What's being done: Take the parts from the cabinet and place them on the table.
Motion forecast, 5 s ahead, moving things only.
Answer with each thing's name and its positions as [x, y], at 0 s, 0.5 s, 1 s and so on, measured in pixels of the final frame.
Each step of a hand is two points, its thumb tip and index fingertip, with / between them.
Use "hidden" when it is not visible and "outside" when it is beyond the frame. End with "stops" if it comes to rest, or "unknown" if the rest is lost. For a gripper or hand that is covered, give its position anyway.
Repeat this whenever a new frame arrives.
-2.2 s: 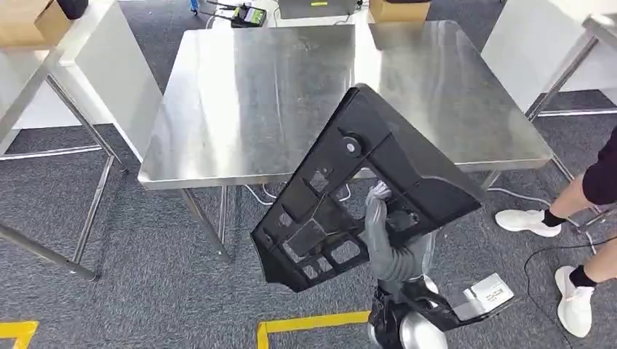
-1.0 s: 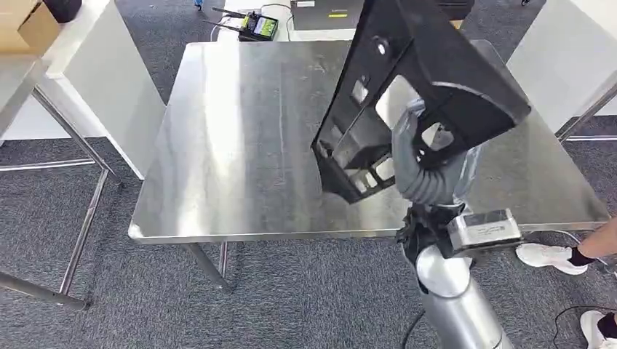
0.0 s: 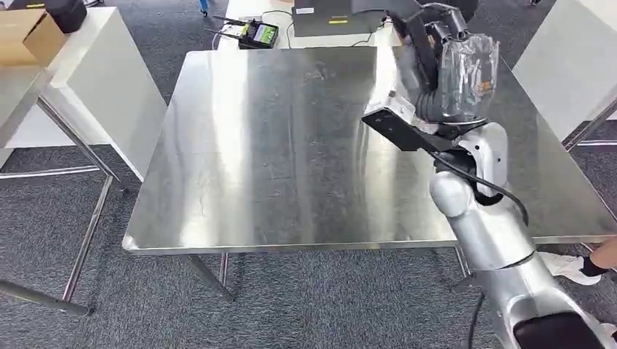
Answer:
black plastic panel: [410, 24] [471, 79] [532, 134] [487, 131] [414, 144] [377, 161] [369, 167] [362, 169] [356, 170] [349, 169] [340, 179]
right robot hand: [403, 46]/[409, 19] [442, 77]/[446, 54] [482, 108]/[482, 89] [431, 108]/[428, 91] [355, 131]/[351, 113] [318, 153]/[313, 135] [308, 160]/[304, 142] [299, 163]/[295, 146] [291, 166]/[287, 148] [284, 168]/[280, 148] [282, 196]/[265, 144]

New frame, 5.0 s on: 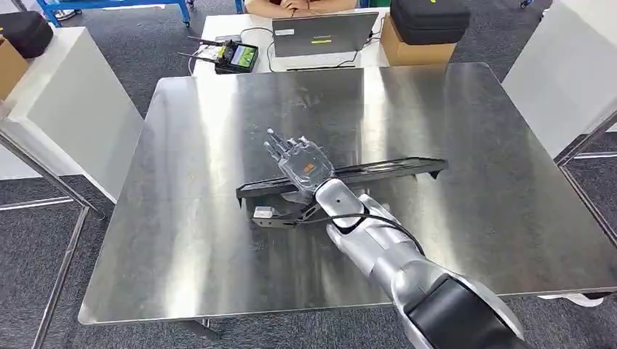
black plastic panel: [340, 179] [333, 180] [328, 176] [327, 175] [329, 177] [329, 177] [329, 177] [329, 177] [329, 177] [331, 177] [329, 170]
right robot hand: [282, 196]/[265, 144] [268, 197]/[264, 142] [269, 180]/[276, 126] [284, 154]/[305, 103] [296, 162]/[322, 120] [295, 165]/[323, 128] [341, 140]/[349, 92] [452, 155]/[411, 88] [504, 195]/[438, 104] [509, 229]/[443, 142] [518, 238]/[461, 161]

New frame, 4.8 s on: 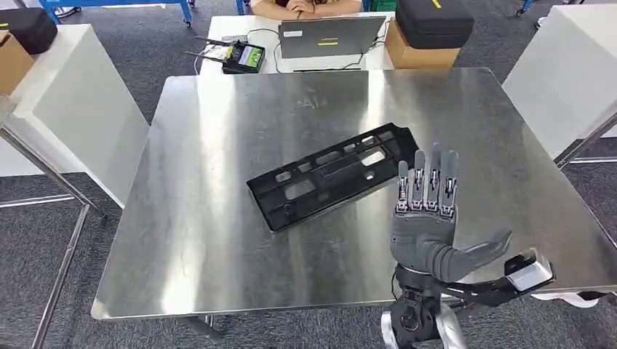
black plastic panel: [334, 176] [323, 161] [336, 141] [334, 118] [341, 101] [342, 88] [337, 76] [335, 64] [339, 47] [323, 34] [329, 23]
right robot hand: [512, 230]/[452, 151] [527, 249]/[473, 175] [544, 258]/[491, 187] [545, 259]/[492, 187] [489, 274]/[456, 228] outside outside outside outside outside outside
human hand on the left: outside outside outside outside outside outside outside [566, 69]/[561, 65] [559, 59]/[554, 54] [532, 39]/[528, 35] [529, 30]/[525, 26]

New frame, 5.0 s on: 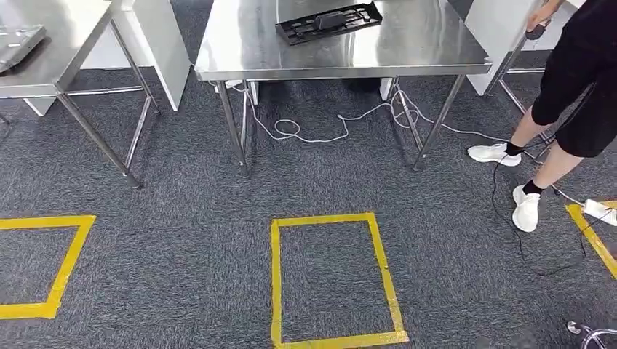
black plastic panel: [329, 23] [270, 15] [213, 22] [157, 28] [112, 33] hidden hidden hidden hidden hidden hidden
human hand on the left: [529, 30]/[525, 26] [460, 7]/[456, 5] outside outside outside outside outside [38, 19]/[31, 16] outside outside outside
human hand on the right: outside [600, 45]/[590, 57] [527, 32]/[520, 42] [455, 18]/[450, 27] [397, 7]/[394, 15] outside outside [156, 2]/[159, 11] [116, 4]/[120, 13] [37, 23]/[40, 33] outside

